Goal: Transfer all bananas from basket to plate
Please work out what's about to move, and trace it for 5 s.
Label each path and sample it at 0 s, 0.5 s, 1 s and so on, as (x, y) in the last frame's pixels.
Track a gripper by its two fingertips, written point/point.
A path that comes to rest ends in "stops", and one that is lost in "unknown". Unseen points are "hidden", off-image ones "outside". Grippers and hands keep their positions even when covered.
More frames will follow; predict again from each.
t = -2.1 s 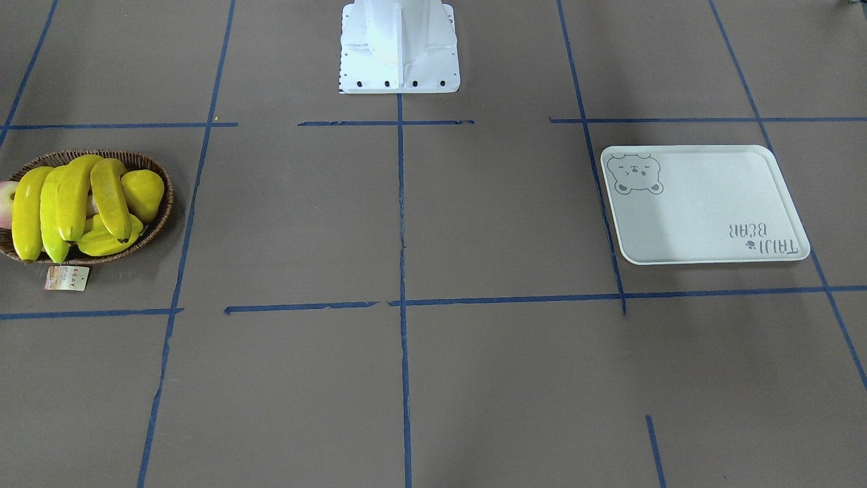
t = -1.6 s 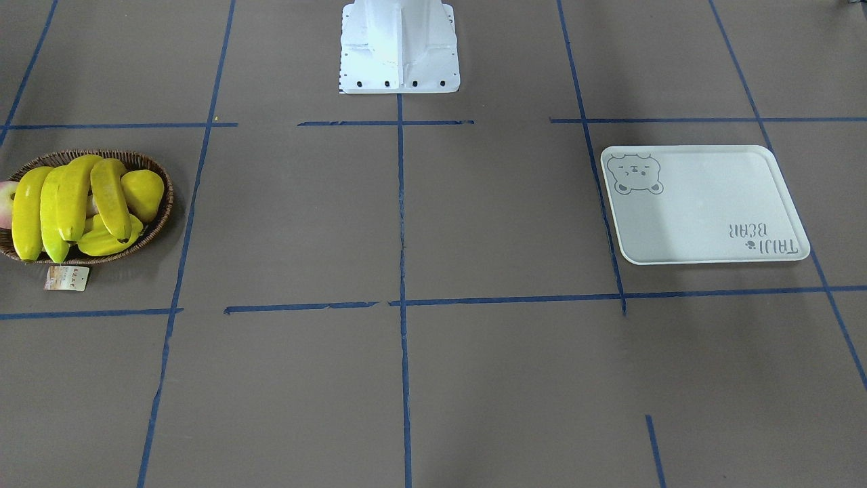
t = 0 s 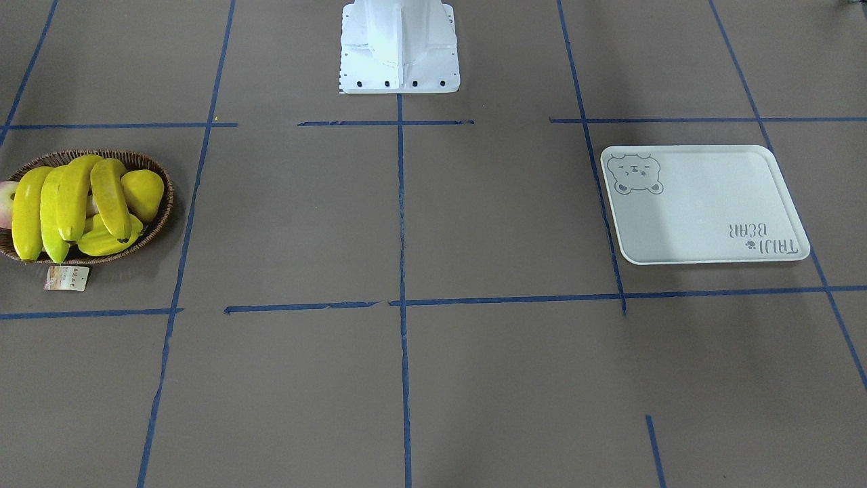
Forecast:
robot's right gripper: outside outside outside outside (60, 184)/outside (112, 178)/(58, 197) (133, 178)/(82, 197) (134, 182)/(88, 199) (136, 185)/(95, 199) (135, 186)/(98, 199) (128, 184)/(93, 197)

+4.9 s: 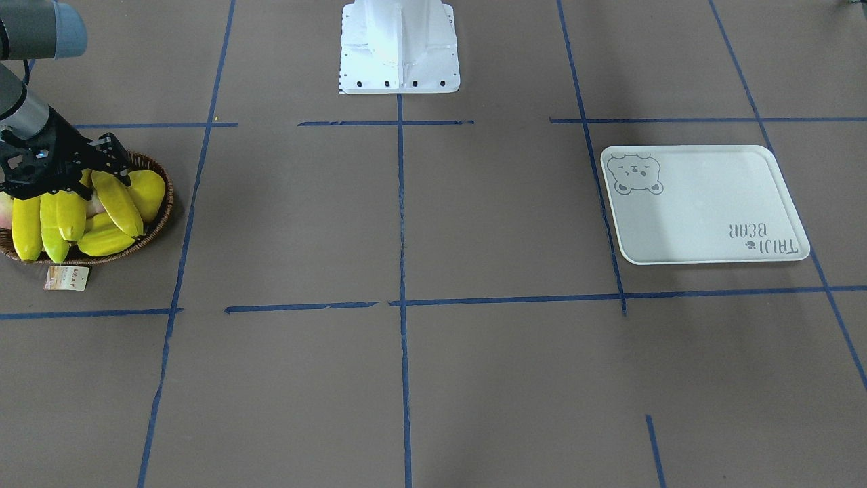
yellow banana: (115, 199) (114, 199) (119, 195) (134, 182) (150, 168) (216, 158) (298, 147) (348, 138) (369, 129) (390, 121) (394, 120)
robot's left gripper: outside outside outside outside outside outside/(860, 159) (785, 193)/(747, 183) (613, 196)/(579, 186) (513, 164)/(484, 150) (445, 134)/(414, 117) (413, 129)/(381, 113)
robot's right gripper: (129, 184)/(93, 197) (127, 184)/(94, 196) (124, 185)/(102, 193) (123, 166)/(102, 176) (136, 147)/(116, 160) (246, 148)/(226, 159) (332, 130)/(312, 141) (357, 115)/(337, 127) (377, 107)/(358, 120) (396, 100)/(377, 113) (401, 97)/(382, 111)

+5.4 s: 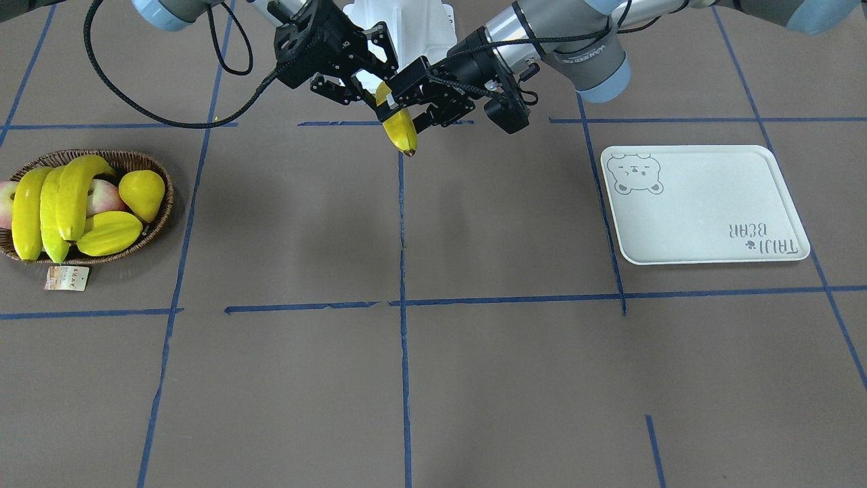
yellow banana: (397, 119) (403, 126) (410, 132) (464, 146) (573, 168) (682, 190) (752, 205) stops
robot's left gripper: (408, 130)/(379, 115) (398, 131)/(385, 125) (399, 133)/(387, 128) (453, 176)/(440, 175) (572, 209)/(559, 210) (706, 220)/(691, 220) (762, 222)/(747, 224) (765, 209)/(750, 212) (763, 207)/(748, 210) (769, 200)/(730, 207) (743, 204)/(703, 209)
robot's right gripper: (402, 96)/(383, 109) (404, 93)/(380, 110) (409, 79)/(365, 110) (404, 77)/(360, 109) (400, 81)/(355, 112) (390, 91)/(344, 121) (385, 98)/(339, 126) (383, 101)/(337, 129) (382, 103)/(335, 131) (365, 115)/(318, 140) (287, 141)/(234, 155)

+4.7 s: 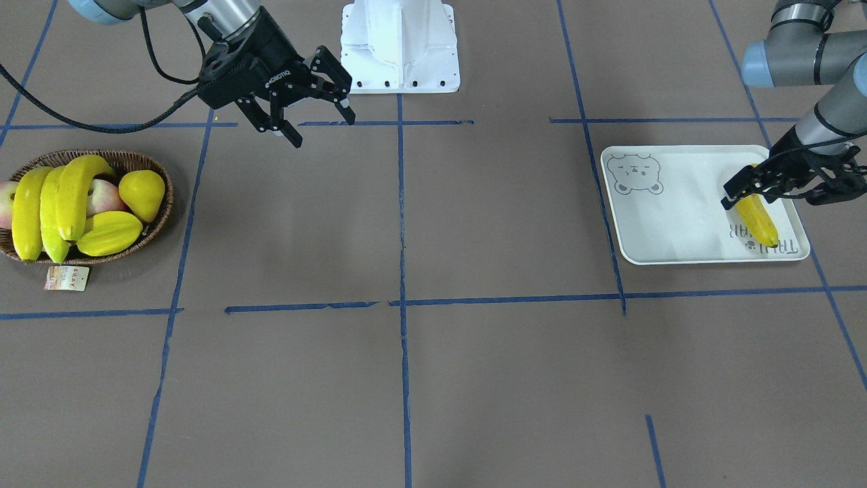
long curved yellow banana: (76, 194) (76, 194) (76, 194) (76, 194) (76, 194) (76, 194) (76, 194) (76, 194) (76, 194) (77, 192) (92, 184)
robot's left gripper: (762, 200)/(723, 206) (728, 204)/(688, 210) (626, 201)/(588, 209) (581, 196)/(542, 204) (573, 197)/(535, 205) stops
robot's right gripper: (351, 122)/(302, 144) (251, 143)/(197, 155) (169, 142)/(115, 152) (120, 162)/(65, 168) (87, 174)/(31, 177) (86, 177)/(34, 179) (100, 176)/(55, 179) (100, 175)/(55, 178) (99, 175)/(56, 178) (93, 177)/(67, 179) (90, 163)/(70, 165)

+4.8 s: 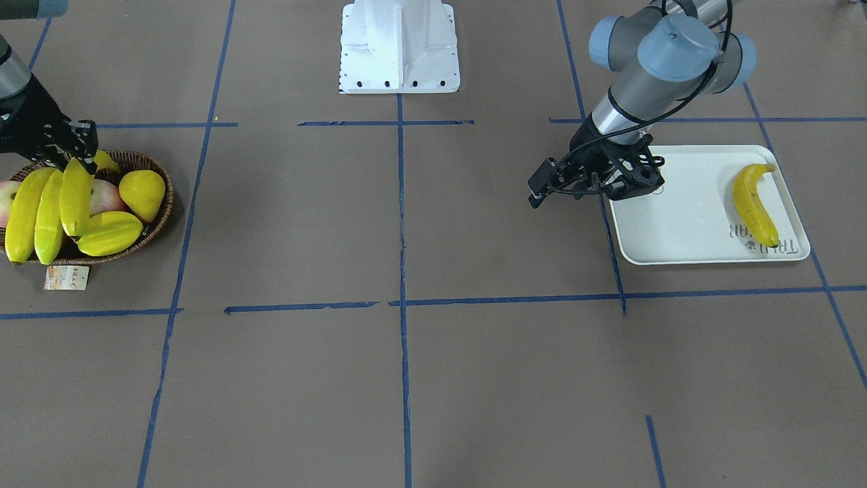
long curved yellow banana: (79, 190) (111, 175) (165, 161) (267, 147) (368, 133) (395, 131) (400, 131) (419, 141) (442, 152) (525, 165) (621, 178)
robot's left gripper: (572, 196)/(533, 203) (571, 195)/(532, 202) (547, 191)/(507, 195) (489, 175)/(455, 171) (446, 159)/(412, 151) (414, 143)/(380, 134) (405, 142)/(377, 134) (395, 143)/(383, 140) (425, 165)/(413, 163) (556, 203)/(544, 205) (665, 203)/(653, 206)
robot's right gripper: (93, 172)/(72, 174) (91, 142)/(72, 147) (182, 142)/(164, 153) (323, 129)/(306, 139) (391, 104)/(374, 116) (406, 99)/(389, 110) (406, 99)/(389, 110) (413, 88)/(375, 114) (413, 82)/(370, 112) (398, 95)/(354, 123) (388, 105)/(343, 130)

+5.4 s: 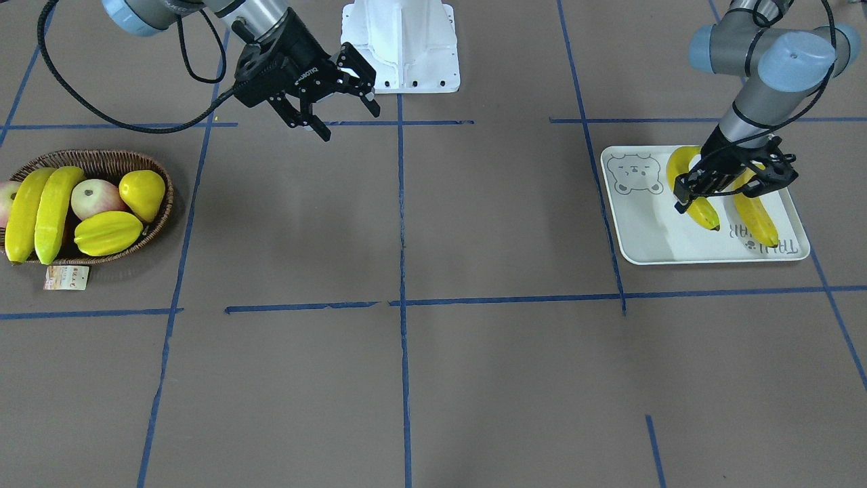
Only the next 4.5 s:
long curved yellow banana: (690, 187) (704, 196) (718, 204) (726, 209) stops
robot's left gripper: (689, 206)/(677, 210) (719, 215)/(706, 218) (735, 212)/(703, 220) (723, 195)/(685, 199) (653, 194)/(620, 199) (617, 195)/(584, 201) (607, 197)/(573, 203) stops
robot's right gripper: (376, 115)/(330, 138) (312, 147)/(262, 163) (236, 161)/(182, 178) (168, 171)/(112, 184) (105, 179)/(46, 186) (75, 189)/(16, 192) (72, 193)/(27, 196) (79, 191)/(37, 194) stops

